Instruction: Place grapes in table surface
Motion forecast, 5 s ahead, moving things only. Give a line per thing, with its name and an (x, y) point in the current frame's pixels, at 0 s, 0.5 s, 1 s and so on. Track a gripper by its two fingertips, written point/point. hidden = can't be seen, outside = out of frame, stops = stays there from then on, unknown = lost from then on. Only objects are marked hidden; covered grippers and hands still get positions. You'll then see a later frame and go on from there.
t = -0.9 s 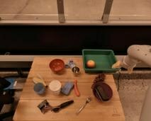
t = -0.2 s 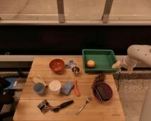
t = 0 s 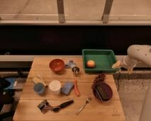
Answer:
bunch of dark red grapes: (98, 81) (98, 81) (98, 81) (98, 81) (98, 81) (98, 81) (98, 81) (98, 81) (98, 81) (97, 81) (96, 77)
robot's right gripper: (114, 67)/(131, 72) (114, 67)/(131, 72) (114, 67)/(131, 72) (114, 67)/(131, 72) (108, 67)/(123, 71) (99, 70)/(114, 73) (92, 77)/(107, 78) (92, 78)/(106, 78) (96, 79)/(104, 79) (100, 77)/(101, 77) (98, 72)/(99, 72)

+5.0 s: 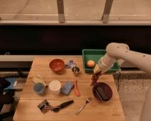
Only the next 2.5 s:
bunch of dark red grapes: (96, 77) (93, 77) (90, 76) (87, 80) (87, 86) (87, 86)
robot's right gripper: (98, 72)/(99, 72) (95, 65)/(96, 65) (91, 65)/(92, 65) (88, 74)/(89, 74) (84, 81)/(89, 80) (82, 81)/(94, 79)

